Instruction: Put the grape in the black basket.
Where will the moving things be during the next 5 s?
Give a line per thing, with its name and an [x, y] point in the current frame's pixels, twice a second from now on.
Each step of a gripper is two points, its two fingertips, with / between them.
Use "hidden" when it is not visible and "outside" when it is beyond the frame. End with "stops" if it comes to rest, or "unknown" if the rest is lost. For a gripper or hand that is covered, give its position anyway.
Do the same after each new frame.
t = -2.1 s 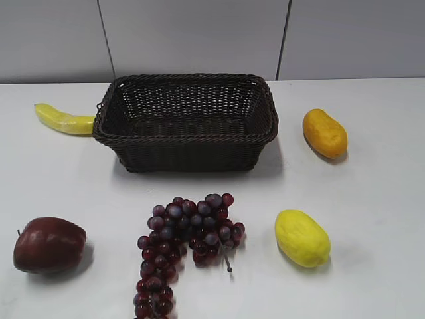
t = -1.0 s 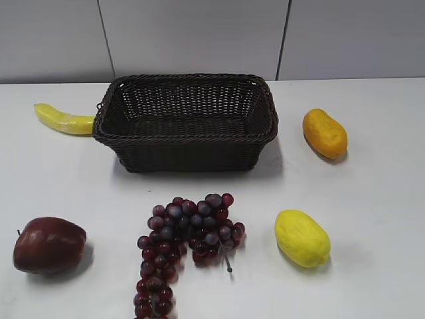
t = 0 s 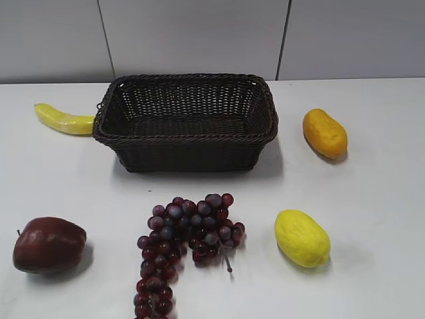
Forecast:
bunch of purple grapes: [182, 245] [182, 245] [182, 245] [182, 245] [182, 245] [182, 245] [182, 245] [182, 246] [182, 246] [180, 248] [173, 243]
robot's left gripper: outside outside outside outside outside [57, 104]/[85, 134] [127, 162]/[148, 198] [138, 221]/[163, 250] [146, 239]/[172, 268] [156, 255]/[171, 271] [145, 247]/[159, 262]

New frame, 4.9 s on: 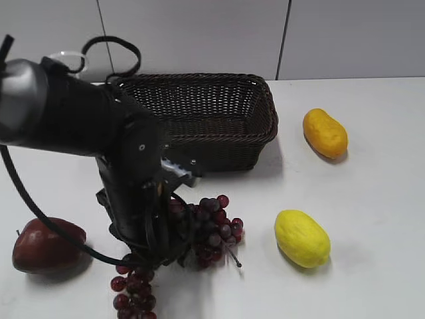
bunch of purple grapes: [175, 249] [164, 208] [189, 102] [198, 63] [195, 67] [193, 80] [189, 108] [187, 121] stops
robot's left gripper: [144, 254]/[158, 269] [145, 206]/[160, 221] [153, 123]/[170, 138] outside [201, 31]/[214, 49] [171, 75]/[182, 89] [166, 77]/[189, 106] [121, 64]/[145, 90] [2, 101]/[34, 117] outside outside

